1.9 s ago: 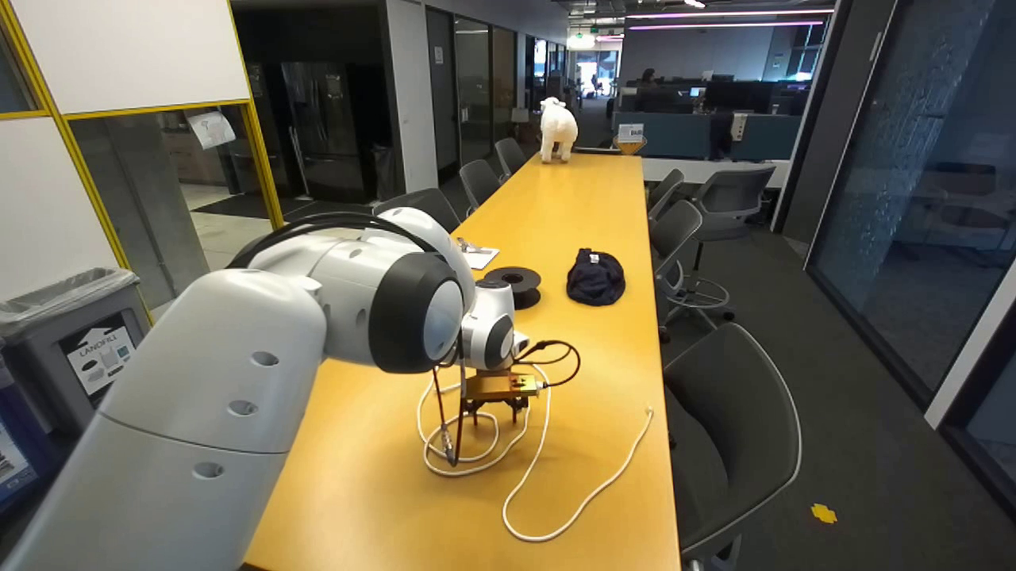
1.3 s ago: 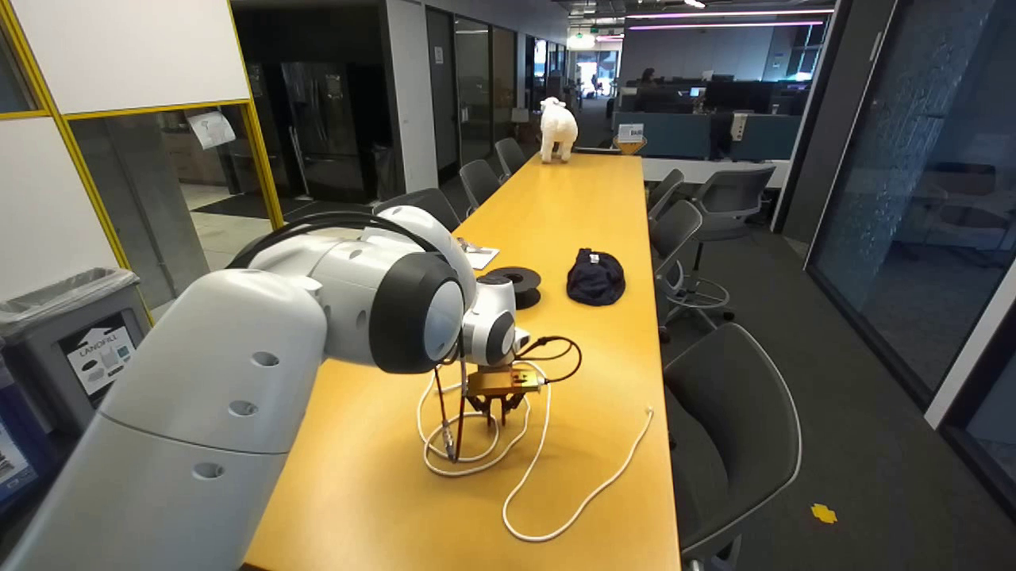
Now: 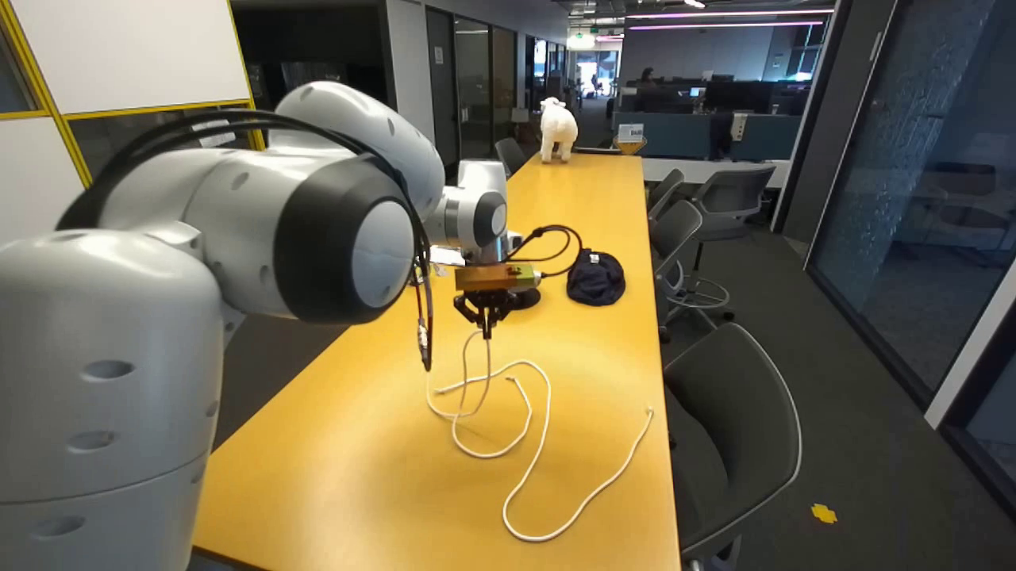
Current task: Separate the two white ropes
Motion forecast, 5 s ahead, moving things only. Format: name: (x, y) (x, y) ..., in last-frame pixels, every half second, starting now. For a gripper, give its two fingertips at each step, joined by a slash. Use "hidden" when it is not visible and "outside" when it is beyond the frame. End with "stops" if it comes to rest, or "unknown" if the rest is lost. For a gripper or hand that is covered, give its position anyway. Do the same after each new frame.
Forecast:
white rope: (476, 404) (458, 369) (439, 334) (428, 305) (420, 280) (413, 255) (396, 231) (414, 249) (434, 278) (441, 293) (481, 305)
gripper: (489, 337)/(487, 337) (470, 255)/(468, 255) (433, 212)/(431, 212) (408, 186)/(406, 186) (410, 169)/(409, 169) (398, 133)/(396, 133) (389, 100)/(387, 100) (415, 137)/(414, 137) (422, 180)/(420, 180) (448, 192)/(447, 193) (510, 213)/(508, 213)

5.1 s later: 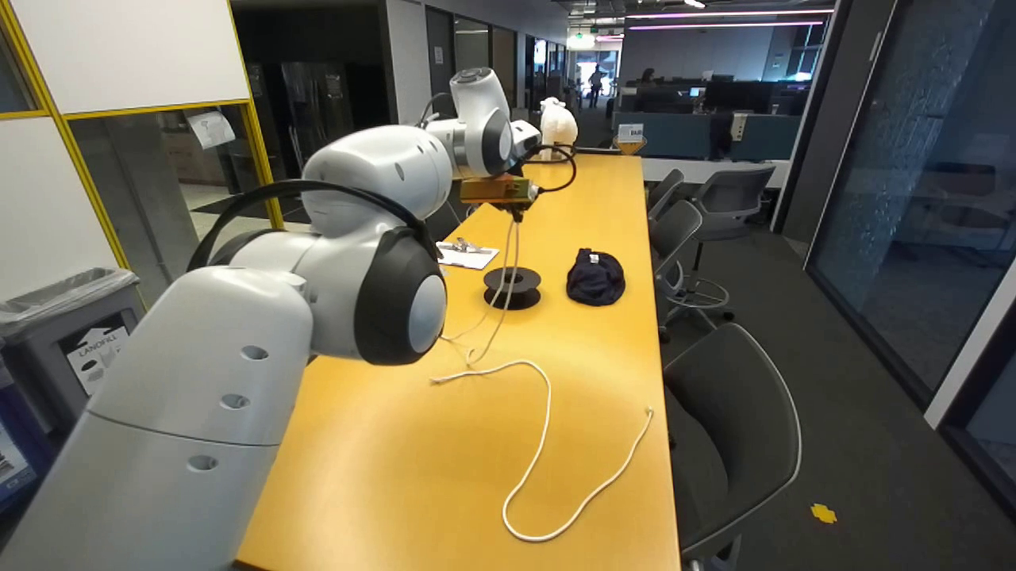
white rope: (494, 308) (516, 310) (533, 311) (552, 320) (562, 338) (559, 354) (560, 358) (562, 362) (562, 366) stops
gripper: (521, 220)/(520, 220) (546, 226)/(544, 226) (564, 217)/(562, 217) (588, 238)/(586, 238) (601, 277)/(599, 277) (596, 314)/(595, 313) (605, 347)/(604, 346) (617, 372)/(615, 371) (618, 397)/(617, 396) (620, 413)/(619, 412) (621, 421)/(619, 420)

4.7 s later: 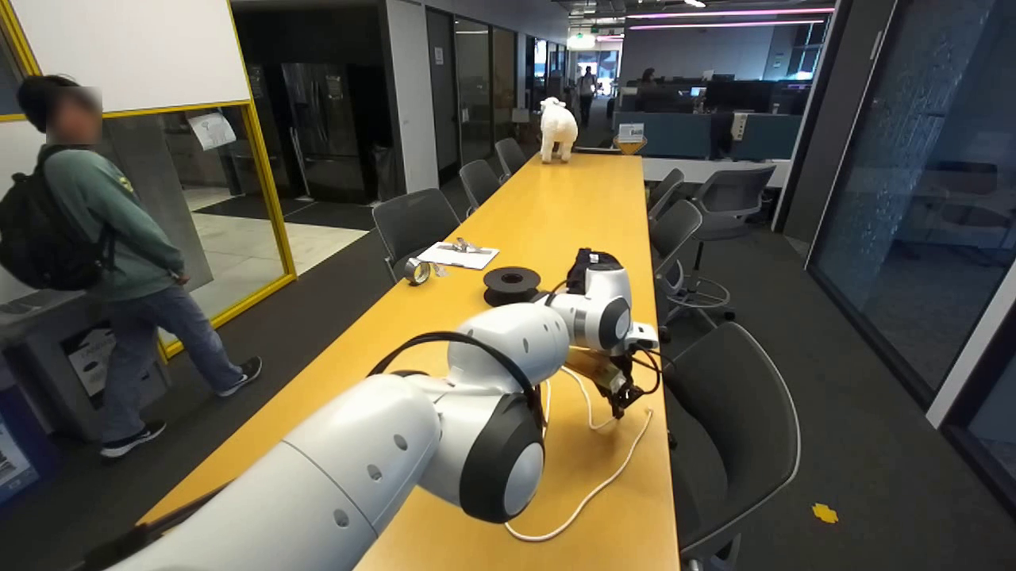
gripper: (621, 418)/(619, 417) (621, 422)/(618, 421) (627, 416)/(605, 406) (619, 365)/(579, 354) (607, 338)/(562, 327) (601, 340)/(556, 329) (584, 356)/(539, 346) (575, 356)/(529, 349) (562, 345)/(515, 343) (541, 351)/(488, 350) (518, 349)/(458, 353)

